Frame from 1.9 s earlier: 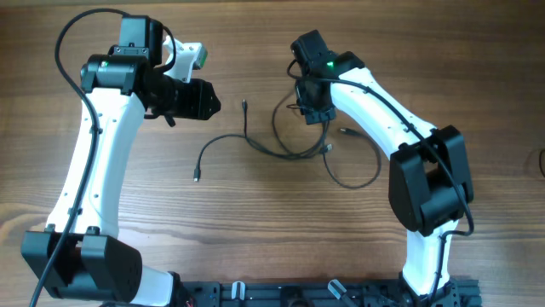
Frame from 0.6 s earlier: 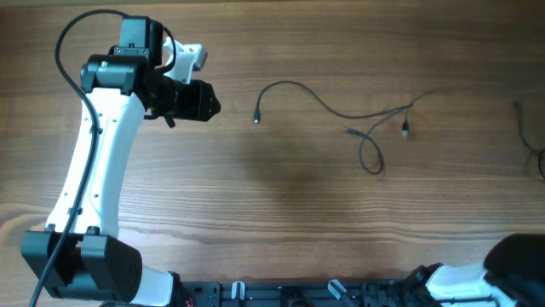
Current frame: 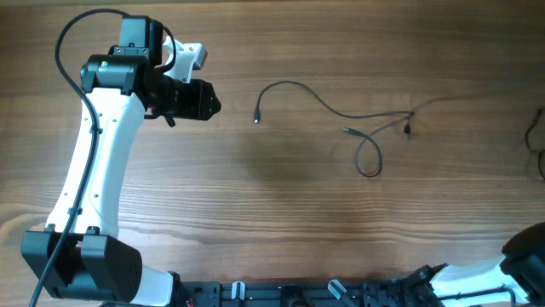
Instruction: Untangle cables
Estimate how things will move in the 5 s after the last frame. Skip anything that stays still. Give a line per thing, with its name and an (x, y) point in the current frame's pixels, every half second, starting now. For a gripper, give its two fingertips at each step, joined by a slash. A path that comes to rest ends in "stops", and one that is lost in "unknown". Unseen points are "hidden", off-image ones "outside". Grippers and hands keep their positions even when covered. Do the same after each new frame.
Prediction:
black USB cable: (345, 119) (424, 122) (429, 143) (427, 147) stops
thin black cable: (468, 101) (516, 98) (514, 135) (505, 93) (489, 150) (487, 175) stops
robot's left gripper: (200, 106)/(219, 107) (205, 104)/(224, 106) (220, 103)/(239, 108) (222, 103)/(242, 108) (223, 103)/(243, 108) (223, 104)/(242, 108) (218, 99)/(237, 104) (216, 101)/(237, 106) (216, 101)/(236, 106) (216, 104)/(236, 109) (215, 108)/(235, 114)
robot's right gripper: outside outside outside outside outside outside (481, 82)/(513, 110) (399, 99)/(434, 104) (370, 100)/(384, 100) (364, 102)/(376, 105) (437, 86)/(454, 121)

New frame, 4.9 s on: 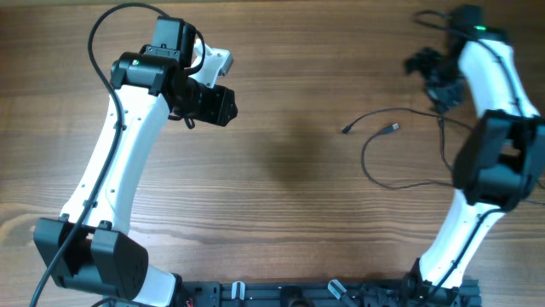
black USB cable: (427, 148) (427, 148) (427, 148) (427, 148) (426, 147) (424, 145) (387, 122) (326, 130) stops
thin black cable: (485, 175) (485, 175) (485, 175) (485, 175) (482, 174) (477, 173) (464, 159) (434, 160) (434, 160) (434, 163) (434, 166)
robot's right gripper: (412, 76)/(433, 108) (490, 140)/(501, 176) (479, 164)/(491, 197) (469, 164)/(475, 186) (467, 166)/(471, 189) (468, 169)/(469, 172) (400, 113)/(400, 114) (326, 106)/(339, 115) (363, 134)/(396, 135) (363, 129)/(394, 152) (351, 126)/(364, 162)

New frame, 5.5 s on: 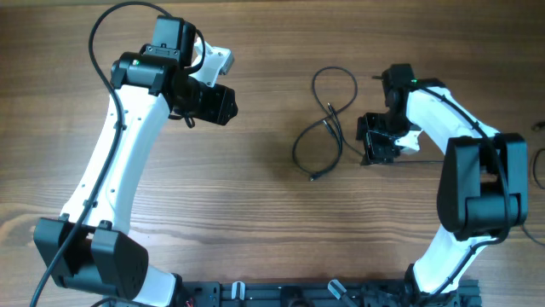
thin black cable: (434, 166) (434, 164) (466, 168) (498, 172) (521, 176) (513, 175) (504, 175) (511, 167) (522, 158) (532, 149) (532, 149)
robot's right gripper: (360, 140)/(364, 163) (367, 148)/(369, 157) (410, 143)/(410, 143) outside outside (500, 98)/(514, 139) (468, 162)/(469, 164) (472, 174)/(472, 175) (537, 196)/(537, 196) outside outside/(543, 200)

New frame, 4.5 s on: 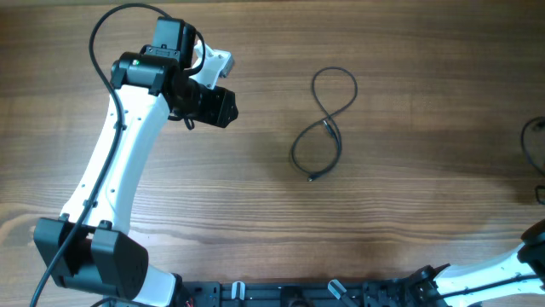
black USB cable: (326, 130) (326, 130) (326, 130) (326, 130) (326, 130) (324, 130) (320, 130) (316, 130) stops
robot's left gripper: (215, 109)/(236, 115) (215, 109)/(236, 115) (217, 103)/(236, 108) (177, 93)/(197, 86) (190, 92)/(210, 88) (192, 91)/(212, 87) (192, 98)/(212, 94) (192, 100)/(212, 96) (192, 100)/(212, 96) (193, 93)/(213, 91) (207, 93)/(226, 93)
robot's right gripper: outside outside/(543, 200) (484, 116)/(492, 151) (337, 142)/(368, 140) (325, 110)/(354, 120) (307, 120)/(333, 135) (335, 156)/(344, 158) (333, 159)/(338, 160) (325, 160)/(333, 162) (298, 157)/(326, 180) (291, 161)/(314, 186)

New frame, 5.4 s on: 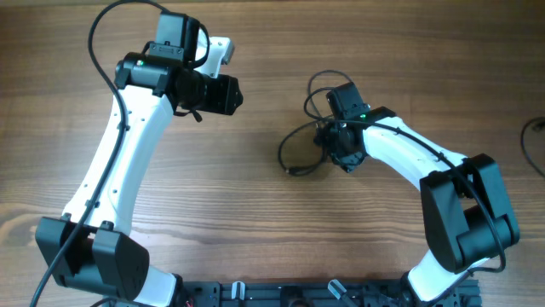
black USB cable: (315, 128) (315, 128) (315, 128) (315, 128) (315, 128) (317, 133) (330, 147) (348, 134) (445, 110) (508, 101) (519, 141)
robot's left gripper: (222, 97)/(241, 100) (222, 97)/(241, 100) (222, 96)/(242, 99) (222, 96)/(242, 99) (222, 96)/(242, 99) (222, 97)/(241, 101) (222, 98)/(241, 101) (222, 99)/(240, 103) (222, 100)/(240, 103) (223, 101)/(242, 105) (232, 102)/(251, 107)
robot's right gripper: (324, 146)/(342, 163) (335, 148)/(361, 162) (330, 136)/(365, 149) (317, 122)/(351, 135) (322, 159)/(357, 170) (327, 175)/(352, 183) (352, 187)/(352, 187) (365, 125)/(365, 125) outside outside (521, 96)/(542, 137)

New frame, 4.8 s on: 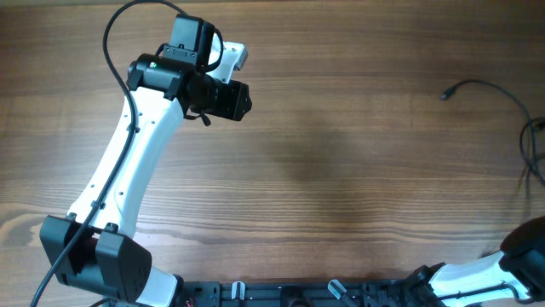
thin black cable: (532, 149) (532, 149) hidden hidden hidden hidden (541, 140) hidden hidden hidden hidden
robot's left gripper: (231, 101)/(250, 106) (232, 102)/(251, 107) (233, 102)/(251, 107) (233, 101)/(251, 106) (233, 101)/(251, 106) (235, 102)/(253, 107) (250, 107)/(267, 113) (255, 105)/(272, 111) (261, 102)/(277, 110) (269, 98)/(285, 106) (269, 99)/(285, 106)
robot's right gripper: outside (464, 85)/(492, 115) (444, 65)/(459, 93) (441, 85)/(449, 117) (481, 105)/(482, 131) (513, 157)/(513, 172) outside (540, 134)/(529, 149) (479, 98)/(490, 132) (432, 70)/(446, 95) (458, 69)/(459, 106)

